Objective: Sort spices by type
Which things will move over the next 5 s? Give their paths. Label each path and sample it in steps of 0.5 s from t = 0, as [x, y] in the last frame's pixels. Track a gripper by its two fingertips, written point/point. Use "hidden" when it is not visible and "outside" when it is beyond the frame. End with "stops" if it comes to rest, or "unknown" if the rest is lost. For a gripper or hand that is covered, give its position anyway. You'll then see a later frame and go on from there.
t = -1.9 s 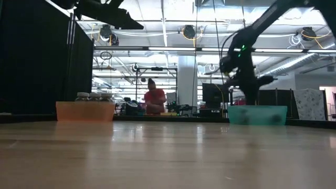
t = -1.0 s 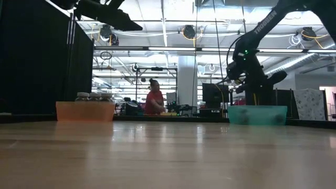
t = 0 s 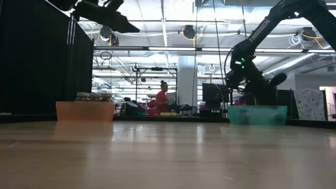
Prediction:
small glass jar of brown spice: [276, 119] [272, 119] [266, 119] [266, 119] [266, 119] [265, 119] [266, 119] [261, 119] [261, 118] [260, 118] [257, 118]
robot's right gripper: [276, 107]/[276, 107] [235, 106]/[235, 106] [243, 102]/[243, 102] [265, 103]/[265, 102] [258, 110]/[267, 108] [260, 114]/[271, 112] [252, 109]/[263, 108] [260, 106]/[269, 105] [261, 107]/[270, 105] [272, 108]/[272, 107] [261, 114]/[261, 114]

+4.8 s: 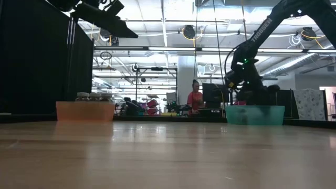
small glass jar of brown spice: [259, 118] [255, 118] stops
robot's right gripper: [269, 114]/[269, 114] [254, 110]/[255, 110] [249, 111]/[251, 109] [258, 112]/[259, 111] [254, 113]/[259, 111] [253, 114]/[262, 112] [255, 115]/[265, 112] [262, 112]/[270, 111] [257, 107]/[257, 107] [255, 113]/[255, 113] [260, 105]/[261, 105]

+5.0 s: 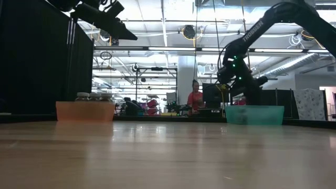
teal plastic bin: [255, 115] [255, 115] [255, 115] [255, 115] [255, 115] [255, 115] [255, 115] [255, 115] [255, 115] [250, 115] [234, 115]
small glass jar of brown spice: [252, 118] [252, 118] [252, 118] [252, 118] [252, 118] [252, 118] [252, 118] [252, 118] [252, 118] [248, 118] [234, 117]
robot's left gripper: [135, 37]/[137, 39] [135, 38]/[136, 40] [135, 37]/[137, 39] [167, 29]/[167, 29] [207, 54]/[208, 52] [221, 71]/[223, 70] [214, 60]/[214, 59] [179, 36]/[179, 36] [154, 21]/[154, 21] [144, 12]/[144, 12] [144, 12]/[144, 12]
robot's right gripper: [260, 105]/[261, 105] [256, 109]/[262, 107] [257, 106]/[263, 105] [241, 78]/[245, 79] [241, 64]/[245, 65] [239, 68]/[243, 69] [239, 71]/[244, 72] [234, 93]/[234, 93] [235, 101]/[235, 101] [226, 107]/[226, 107] [214, 106]/[214, 106]

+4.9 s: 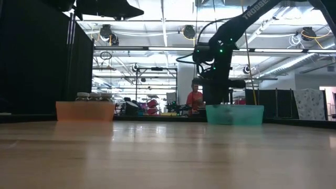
small glass jar of brown spice: [235, 117] [233, 117] [233, 117] [233, 117] [232, 117] [232, 117] [232, 85] [220, 67] [208, 58] stops
robot's left gripper: [144, 12]/[144, 12] [144, 16]/[144, 16] [144, 19]/[144, 18] [144, 20]/[144, 20] [144, 20]/[144, 20] [144, 20]/[144, 20] [151, 27]/[151, 27] [176, 55]/[175, 54] [188, 49]/[188, 46] [200, 54]/[202, 48] [203, 58]/[203, 54]
robot's right gripper: [215, 106]/[215, 106] [230, 98]/[230, 98] [224, 102]/[229, 102] [225, 115]/[232, 114] [225, 117]/[231, 116] [231, 121]/[235, 120] [233, 90]/[237, 90] [223, 73]/[226, 73] [209, 66]/[211, 65] stops

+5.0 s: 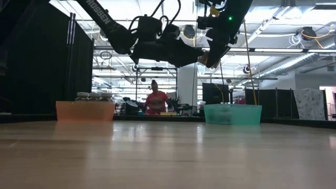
small glass jar of brown spice: [208, 58] [207, 57] [207, 58] [196, 50] [185, 41] [181, 29] [181, 27] [182, 25] [183, 26] [197, 40] [221, 71]
robot's left gripper: [203, 58]/[203, 54] [205, 54]/[205, 50] [205, 55]/[204, 53] [201, 60]/[201, 57] [186, 43]/[184, 38] [178, 28]/[175, 23] [179, 27]/[176, 22] [181, 24]/[178, 20] [184, 23]/[181, 18] [181, 33]/[178, 27] [176, 44]/[174, 37]
robot's right gripper: [209, 66]/[211, 65] [207, 65]/[209, 64] [207, 65]/[209, 64] [203, 64]/[208, 63] [213, 50]/[219, 48] [189, 28]/[197, 29] [185, 21]/[192, 23] [186, 20]/[191, 22] [187, 21]/[190, 22] [193, 36]/[197, 36] [227, 74]/[231, 75]

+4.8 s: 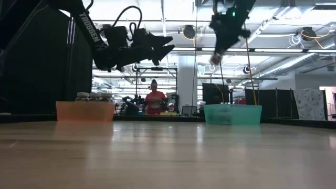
teal plastic bin: [233, 114] [233, 114] [233, 114] [233, 114] [233, 114] [233, 114] [237, 114] [245, 115] [254, 115] [258, 115] [260, 115]
small glass jar of brown spice: [216, 58] [228, 91] [232, 109] [230, 113] [230, 114] [230, 114] [233, 114] [239, 114] [246, 114] [249, 114] [250, 114]
robot's left gripper: [175, 45]/[173, 37] [178, 43]/[174, 36] [177, 43]/[173, 36] [177, 43]/[173, 35] [171, 22]/[165, 13] outside outside outside outside outside outside
robot's right gripper: [214, 52]/[219, 53] [233, 95]/[237, 95] [230, 103]/[234, 103] [226, 100]/[232, 100] [194, 91]/[197, 91] [196, 99]/[196, 99] [203, 108]/[203, 108] [212, 109]/[212, 109] [222, 109]/[222, 109] [223, 103]/[223, 103] [257, 98]/[257, 98]

